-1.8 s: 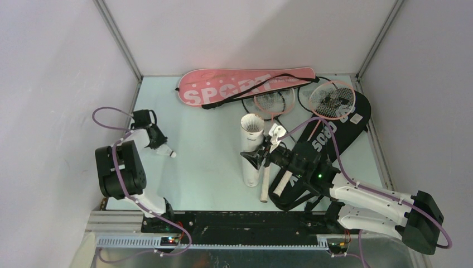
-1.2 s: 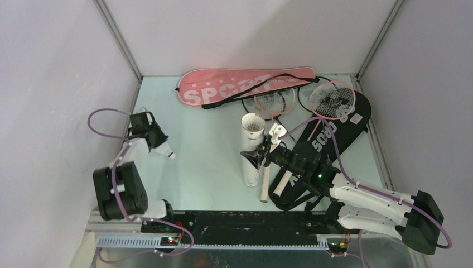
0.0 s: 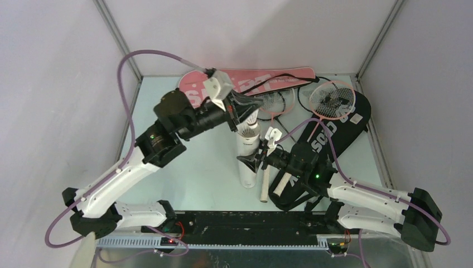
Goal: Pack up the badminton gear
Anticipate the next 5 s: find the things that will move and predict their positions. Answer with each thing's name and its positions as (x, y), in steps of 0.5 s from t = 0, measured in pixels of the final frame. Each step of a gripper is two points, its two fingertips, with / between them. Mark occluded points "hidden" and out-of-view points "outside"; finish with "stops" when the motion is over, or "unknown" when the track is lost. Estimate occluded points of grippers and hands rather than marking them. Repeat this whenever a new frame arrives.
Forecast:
white shuttlecock: (251, 118) (250, 127) (249, 129) (247, 129) (250, 124) (255, 116) (256, 112) (243, 111) (215, 105) (175, 93) (173, 94)
white shuttlecock tube: (248, 154) (249, 155) (249, 155) (248, 156) (249, 155) (247, 151) (243, 149) (232, 148) (213, 144) (188, 135) (184, 135)
robot's left gripper: (263, 101)/(263, 101) (260, 121)/(260, 121) (250, 112)/(262, 131) (223, 94)/(247, 110) (200, 139)/(221, 148) (233, 159)/(245, 176) (234, 147)/(249, 164) (233, 145)/(246, 160) (225, 146)/(235, 156) (188, 133)/(202, 136) (172, 132)/(187, 131)
robot's right gripper: (237, 156)/(244, 143) (238, 157)/(245, 144) (238, 157)/(245, 144) (237, 158)/(244, 145) (238, 155)/(246, 143) (240, 144)/(251, 135) (231, 142)/(245, 136) (226, 146)/(238, 138) (218, 156)/(235, 139) (252, 141)/(272, 127) (289, 128)/(309, 128)

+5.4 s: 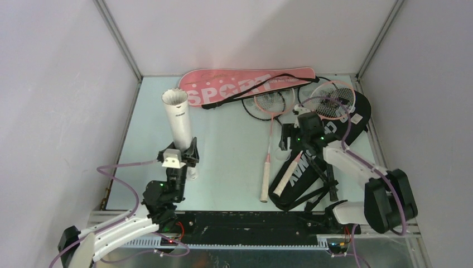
white shuttlecock: (174, 97) (182, 101) (189, 104) (207, 116) (239, 140) (252, 151) (251, 150) hidden hidden hidden hidden
white shuttlecock tube: (183, 136) (187, 138) (191, 140) (202, 145) (223, 155) (232, 161) (232, 161) (231, 163) (230, 163) (230, 162) (226, 158)
clear plastic tube lid: (281, 153) (281, 153) hidden hidden hidden hidden (252, 151) (250, 152) (247, 153) (243, 153) (234, 146)
robot's left gripper: (181, 135)/(195, 136) (185, 136)/(199, 139) (189, 137)/(203, 141) (198, 139)/(211, 145) (220, 153)/(230, 164) (225, 157)/(233, 169) (225, 156)/(232, 169) (224, 157)/(232, 169) (226, 159)/(233, 171) (227, 158)/(234, 171) (227, 154)/(235, 167)
robot's right gripper: (280, 145)/(295, 144) (274, 157)/(284, 154) (275, 156)/(278, 154) (276, 149)/(276, 149) (271, 140)/(271, 140) (261, 149)/(261, 149) (248, 158)/(248, 158) (245, 161)/(245, 161) (242, 165)/(244, 162) (239, 161)/(240, 155) (229, 159)/(229, 154)

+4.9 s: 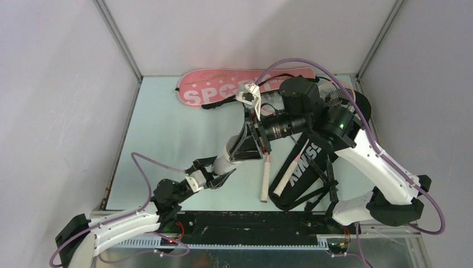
clear plastic tube lid: (235, 147) (226, 142) (227, 140) (230, 140) stops
robot's right gripper: (230, 158)/(230, 154) (226, 153)/(225, 144) (227, 140)/(228, 123) (229, 129)/(232, 118) (227, 131)/(228, 125) (229, 135)/(230, 127) (231, 136)/(233, 126) (233, 144)/(233, 139) (227, 145)/(228, 140) (231, 144)/(233, 132) (237, 136)/(242, 118)

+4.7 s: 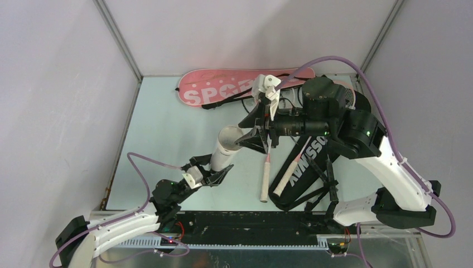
robot's right gripper: (235, 141)/(238, 126) (237, 133)/(241, 118) (236, 131)/(236, 128) (238, 128)/(238, 128) (236, 128)/(236, 128) (233, 127)/(234, 127) (236, 125)/(240, 119) (237, 123)/(242, 116) (232, 127)/(236, 118) (229, 131)/(231, 125) (231, 134)/(232, 129)

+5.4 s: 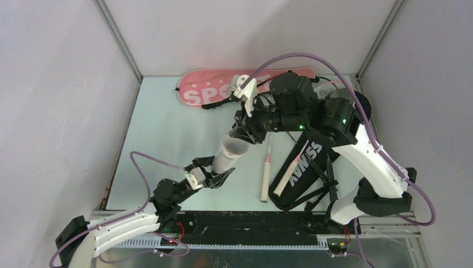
white shuttlecock: (235, 146) (233, 149) (234, 150) (229, 150) (228, 146) (222, 146) (221, 149) (222, 151) hidden hidden hidden
clear plastic tube lid: (234, 144) (233, 147) (234, 148) (230, 147) (229, 144) (222, 143) (221, 146) (222, 148) (225, 150) stops
robot's right gripper: (230, 134)/(232, 129) (228, 138)/(230, 132) (233, 141)/(235, 136) (231, 139)/(234, 134) (235, 140)/(238, 136) (225, 137)/(227, 132) (234, 139)/(238, 131) (223, 139)/(226, 133) (216, 141)/(218, 134) (217, 150)/(219, 143) (218, 154)/(219, 147)

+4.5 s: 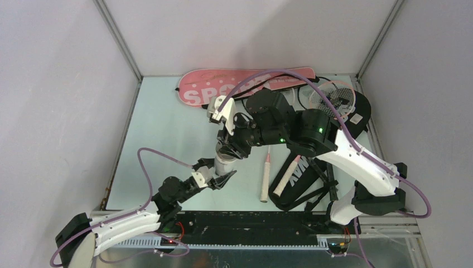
white shuttlecock: hidden hidden (219, 154) (220, 152) (222, 148) (222, 147) (224, 149) (227, 154) (227, 167) stops
white shuttlecock tube: (225, 161) (223, 163) (222, 165) (222, 165) (223, 163) (223, 162) (223, 162) (225, 164) (225, 171) stops
clear plastic tube lid: (227, 152) (223, 152) (220, 152) (219, 150) (222, 146) (222, 145) (224, 147) (227, 153) (228, 166) stops
robot's left gripper: (228, 157)/(236, 169) (230, 160)/(237, 172) (232, 162)/(238, 176) (231, 163)/(237, 175) (229, 162)/(236, 174) (229, 160)/(236, 172) (229, 162)/(236, 174) (230, 163)/(236, 175) (230, 165)/(236, 179) stops
robot's right gripper: (217, 150)/(219, 144) (218, 154)/(220, 147) (212, 152)/(213, 144) (217, 146)/(218, 141) (218, 143)/(219, 138) (230, 142)/(233, 134) (227, 141)/(229, 135) (228, 144)/(230, 140) (230, 160)/(231, 156) (227, 158)/(229, 144) (238, 162)/(246, 136)

